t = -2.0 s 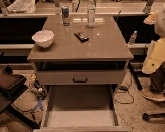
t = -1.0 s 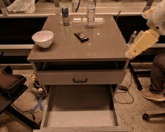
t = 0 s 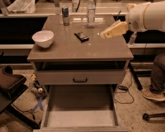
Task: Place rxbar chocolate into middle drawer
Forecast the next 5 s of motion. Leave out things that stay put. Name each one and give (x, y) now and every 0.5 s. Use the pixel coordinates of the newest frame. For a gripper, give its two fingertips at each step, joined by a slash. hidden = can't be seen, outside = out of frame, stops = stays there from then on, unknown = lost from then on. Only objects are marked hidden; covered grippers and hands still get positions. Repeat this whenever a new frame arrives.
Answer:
dark chocolate rxbar: (82, 37) (82, 37) (82, 37) (82, 37) (82, 37) (82, 37) (82, 37) (82, 37) (82, 37) (80, 37) (77, 37)
robot gripper with yellow fingers: (102, 35)/(127, 6) (102, 31)/(129, 2) (90, 29)/(118, 4) (77, 28)/(103, 8) (69, 30)/(94, 15) (67, 36)/(90, 22) (67, 41)/(89, 28) (69, 44)/(90, 32) (69, 44)/(90, 33) (71, 42)/(85, 34) (74, 39)/(80, 35)

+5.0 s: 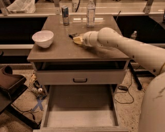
dark chocolate rxbar: (77, 37) (78, 35) (87, 28) (96, 28) (99, 40) (105, 53) (117, 69) (115, 72) (105, 83) (92, 97) (84, 104)
robot gripper with yellow fingers: (74, 39)/(80, 35) (75, 36)/(81, 32) (84, 29)/(91, 25) (93, 30)/(100, 25) (98, 43)/(104, 36) (105, 58)/(111, 49) (117, 74)/(122, 65) (114, 77)/(119, 69) (104, 88)/(109, 79) (92, 103)/(95, 93) (83, 111)/(87, 100)

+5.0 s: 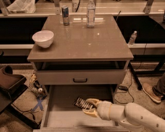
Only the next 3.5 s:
dark chocolate rxbar: (84, 104) (82, 104) (80, 104) (77, 105) (75, 107) (74, 108) (73, 109) (74, 111)
robot gripper with yellow fingers: (83, 111)/(87, 100) (80, 110)/(84, 100) (78, 109)/(81, 100) (76, 110)/(79, 101) (75, 111)/(77, 103) (74, 112)/(75, 104) stops

